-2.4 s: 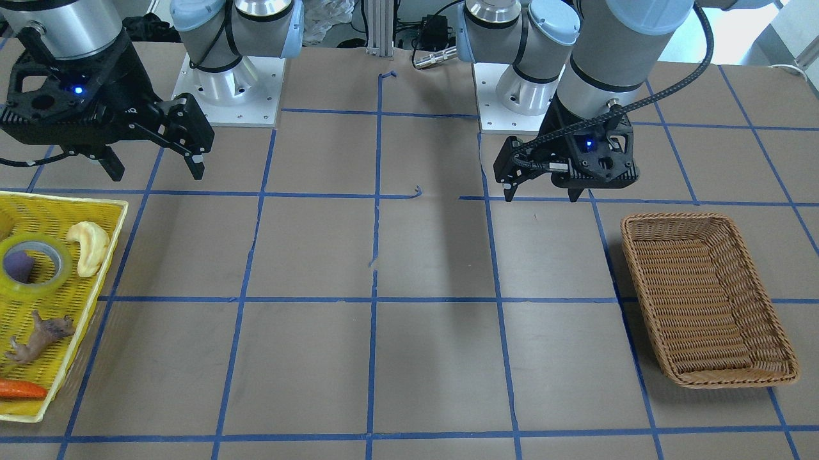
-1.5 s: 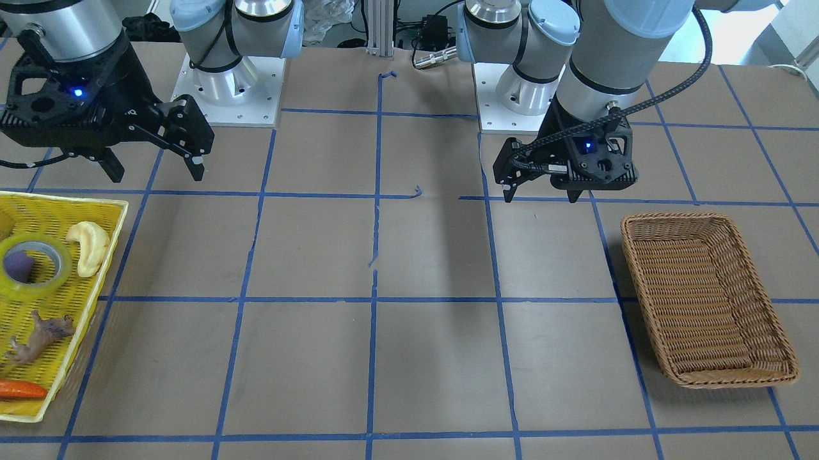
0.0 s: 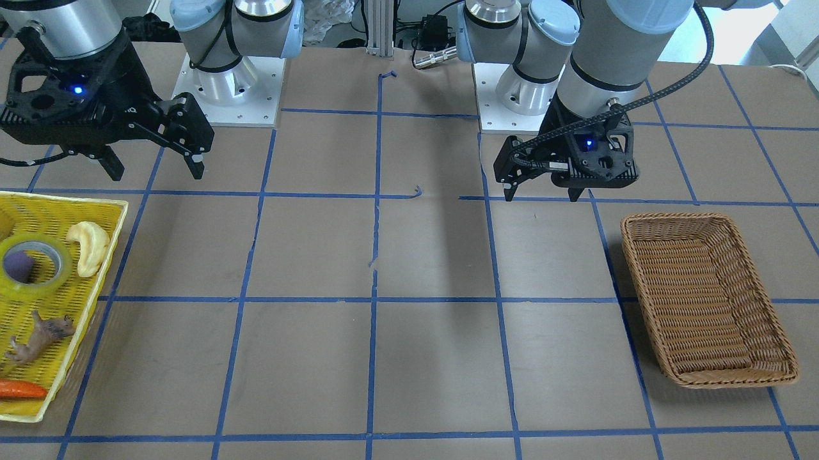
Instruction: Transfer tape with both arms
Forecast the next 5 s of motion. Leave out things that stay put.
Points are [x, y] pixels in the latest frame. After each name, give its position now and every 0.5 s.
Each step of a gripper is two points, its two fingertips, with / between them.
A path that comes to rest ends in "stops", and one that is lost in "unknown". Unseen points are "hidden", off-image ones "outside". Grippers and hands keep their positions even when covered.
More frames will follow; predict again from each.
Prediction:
yellow tape roll: [32, 266] [32, 266] [32, 266] [32, 266] [32, 266] [32, 266] [30, 266] [26, 266] [21, 266] [42, 282] [203, 333]
robot's left gripper: [567, 197]/[509, 197] [567, 197]/[509, 197] [567, 198]/[508, 198] [567, 197]/[509, 197] [569, 189]/[509, 188] [567, 193]/[508, 192] [567, 193]/[508, 191] [567, 187]/[507, 186] [551, 182]/[495, 179] [560, 213]/[504, 214] [575, 222]/[515, 223]
robot's right gripper: [198, 174]/[124, 176] [197, 174]/[123, 176] [196, 175]/[123, 177] [174, 184]/[100, 185] [55, 229]/outside [11, 275]/outside [28, 273]/outside [12, 273]/outside outside [42, 301]/[24, 305] [199, 339]/[184, 341]

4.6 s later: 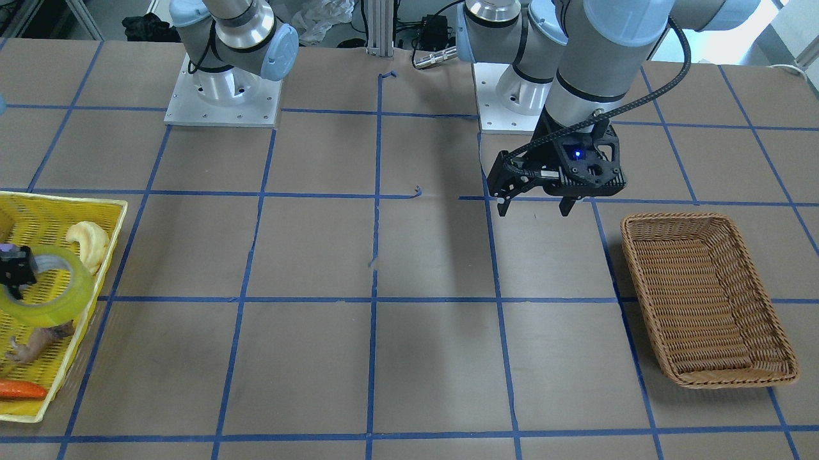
yellow tape roll: [47, 286] [245, 346] [342, 381] [365, 389] stops
robot's left gripper: [562, 215]/[507, 217] [578, 218]/[518, 218] [581, 201]/[519, 201] [576, 211]/[515, 211] [573, 215]/[513, 216] [570, 232]/[511, 232] [549, 277]/[490, 277] [531, 348]/[472, 347] [476, 407]/[419, 408] [425, 405]/[373, 406] [411, 388]/[379, 387]
robot's right gripper: [72, 310]/[55, 313] [230, 349]/[215, 350] [335, 384]/[321, 383] [349, 389]/[331, 388] [357, 382]/[306, 379] [323, 297]/[261, 293] [292, 180]/[227, 175] [276, 163]/[210, 162] [250, 175]/[180, 175] stops

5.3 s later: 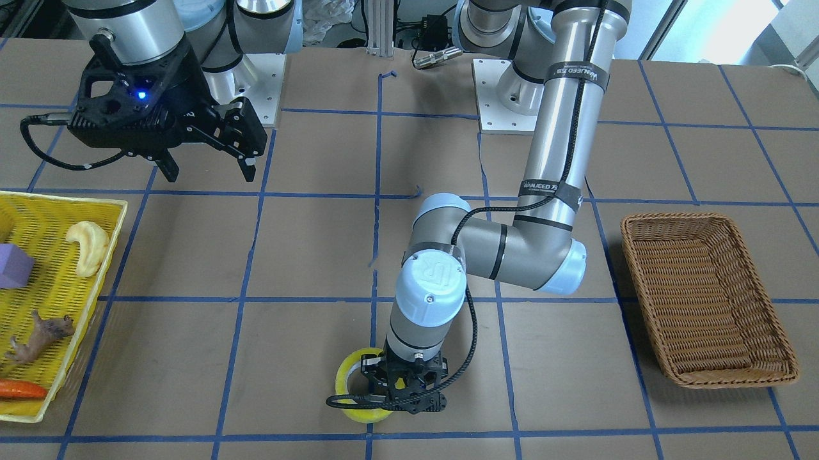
yellow tape roll: [369, 385] [482, 366] [595, 347] [709, 328] [706, 331] [697, 335] stops
robot's left gripper: [403, 387]/[391, 387] [505, 396]/[492, 397] [696, 366]/[682, 365] [743, 329]/[732, 328] [729, 337]/[716, 336] [750, 339]/[700, 334] [699, 284]/[636, 278] [652, 215]/[586, 207] [637, 202]/[571, 192] [637, 202]/[572, 193] [612, 205]/[546, 197]
robot's right gripper: [249, 177]/[179, 177] [249, 177]/[179, 177] [250, 177]/[180, 177] [249, 177]/[179, 177] [249, 177]/[179, 177] [249, 177]/[179, 177] [250, 177]/[180, 177] [250, 177]/[180, 177] [248, 176]/[178, 176] [233, 175]/[160, 173] [231, 175]/[158, 174]

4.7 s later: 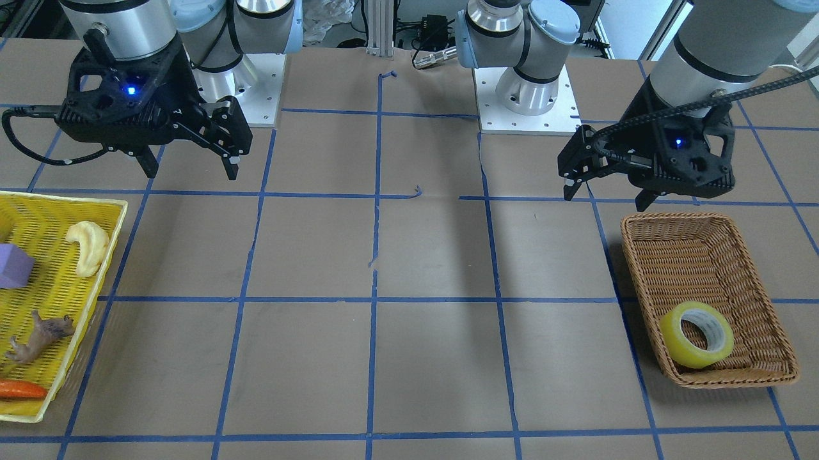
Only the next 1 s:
robot's left gripper: [633, 206]/[567, 196] [590, 200]/[524, 195] [581, 199]/[515, 194]

